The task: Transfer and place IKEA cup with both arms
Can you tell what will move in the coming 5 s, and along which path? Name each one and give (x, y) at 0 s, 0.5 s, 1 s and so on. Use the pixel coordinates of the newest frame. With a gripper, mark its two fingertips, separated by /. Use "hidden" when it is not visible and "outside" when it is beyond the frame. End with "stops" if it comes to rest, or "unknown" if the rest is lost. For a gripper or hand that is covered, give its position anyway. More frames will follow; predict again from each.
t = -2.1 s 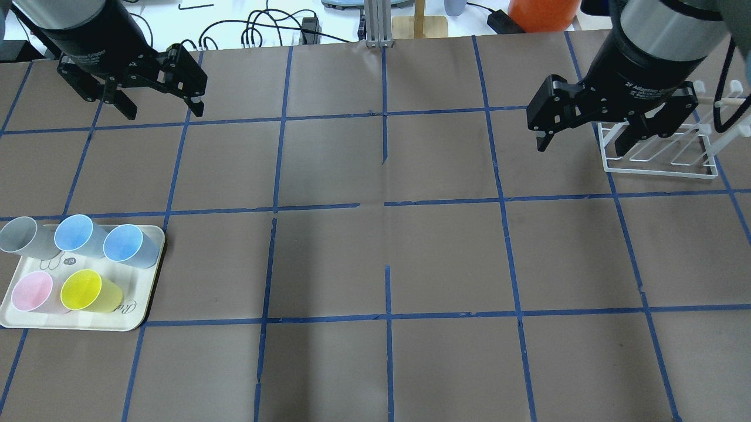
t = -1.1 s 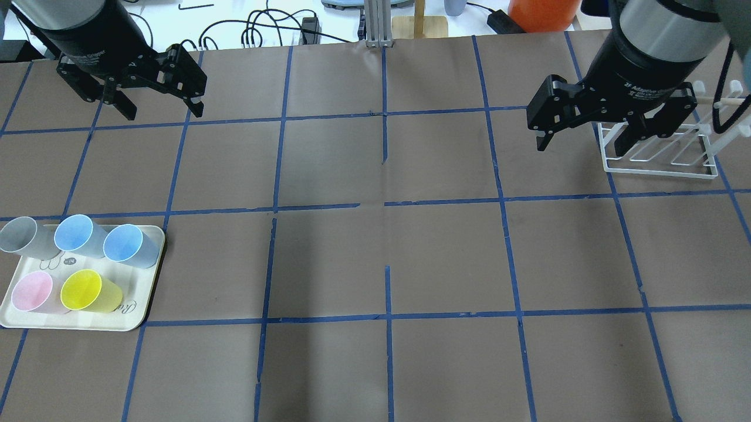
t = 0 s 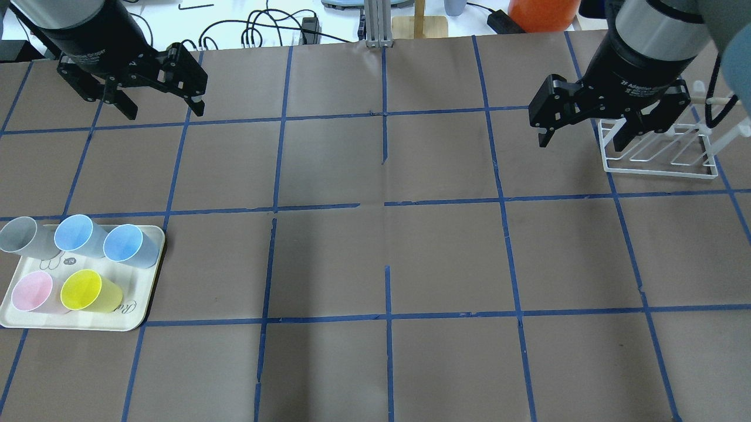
robot's right gripper: (547, 141)/(615, 144) (594, 106)/(658, 110) (619, 73)/(679, 73) (639, 47)/(694, 43) (653, 58)/(702, 51) (656, 72)/(701, 64) (652, 83)/(695, 77) (649, 85)/(688, 80) (648, 87)/(685, 81) (647, 87)/(683, 82) (643, 85)/(675, 81)

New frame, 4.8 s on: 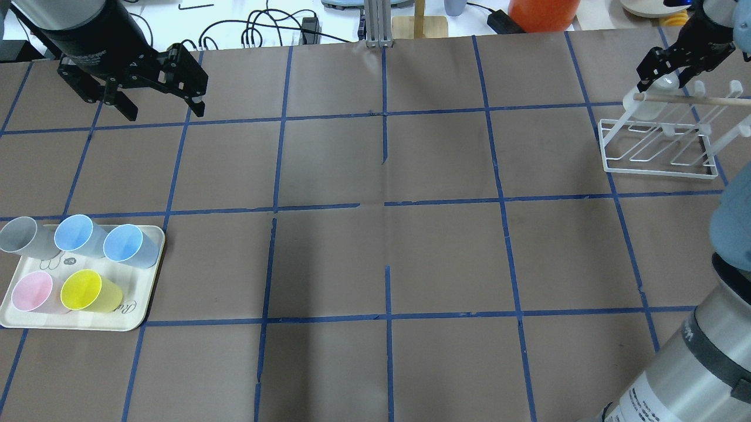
white plastic cup: (651, 95) (652, 88) (663, 77) (681, 59) (671, 42) (591, 33) (460, 31) (376, 28) (344, 24) (317, 21) (314, 26)
robot's left gripper: (140, 117)/(201, 113) (140, 117)/(201, 112) (140, 117)/(201, 112) (140, 116)/(201, 112) (140, 117)/(201, 112) (137, 116)/(198, 110) (134, 112)/(189, 95) (147, 97)/(184, 59) (183, 59)/(196, 9) (224, 29)/outside (258, 27)/outside
robot's right gripper: (644, 86)/(677, 81) (647, 82)/(676, 78) (660, 68)/(691, 63) (679, 50)/(713, 44) (686, 28)/(722, 21) (576, 20)/(609, 14) (454, 11)/(485, 23) (371, 8)/(398, 38) outside/(361, 43) outside/(345, 46) (333, 3)/(343, 56)

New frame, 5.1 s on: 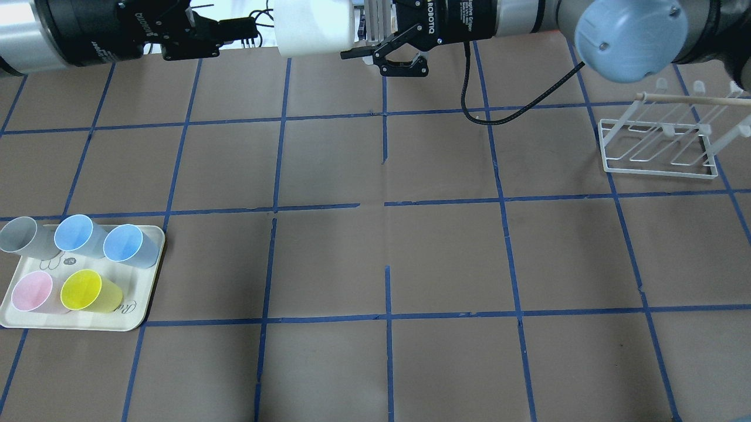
white plastic cup: (313, 27) (305, 25) (295, 23) (293, 25) (293, 25) (294, 26) (296, 25) (296, 23) (297, 24) (292, 35) (262, 78)
robot's left gripper: (260, 26)/outside (271, 28)/outside (284, 28)/outside (298, 26)/outside (298, 8)/outside (300, 4)/outside outside outside outside (302, 8)/(302, 6) (276, 58)/(277, 56)
robot's right gripper: (333, 3)/(343, 56) outside/(336, 53) outside/(325, 54) outside/(324, 54) outside/(324, 55) outside/(324, 55) outside/(324, 54) outside/(324, 54) outside/(335, 60) outside/(361, 52) (414, 8)/(433, 74)

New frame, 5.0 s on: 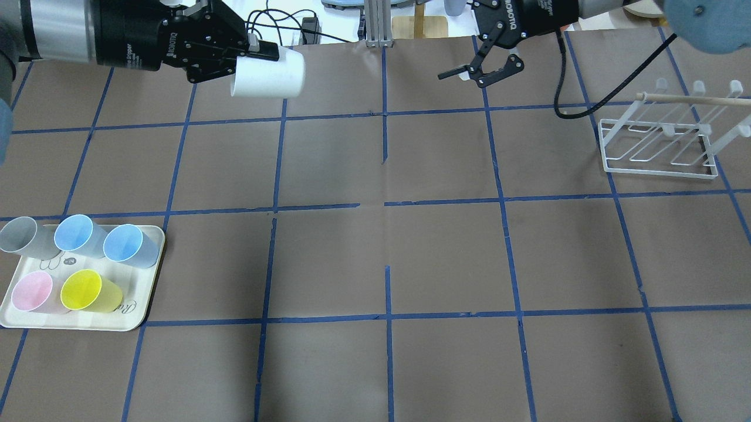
white plastic cup: (268, 75) (178, 117) (98, 152) hidden hidden hidden (0, 291) stops
robot's left gripper: (279, 55)/(280, 53) (198, 103)/(200, 102) (88, 163)/(90, 163) outside outside outside outside outside (4, 291)/(5, 292) (10, 293)/(12, 294) outside/(15, 300)
robot's right gripper: (410, 4)/(428, 71) (490, 80)/(535, 124) (543, 123)/(610, 145) (549, 155)/(619, 168) (532, 161)/(599, 173) (532, 166)/(598, 174) stops

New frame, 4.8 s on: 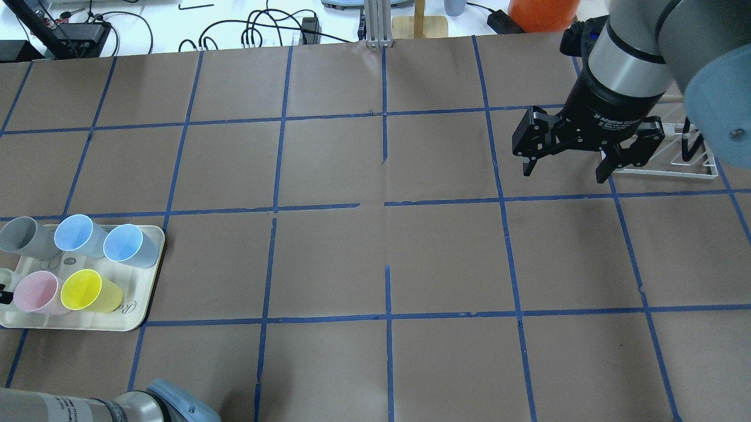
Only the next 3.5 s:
robot's left gripper: (3, 289)/(16, 299) outside/(11, 300) outside outside (51, 168)/(100, 169) (121, 143)/(179, 136) (142, 129)/(205, 126) (130, 132)/(192, 127)

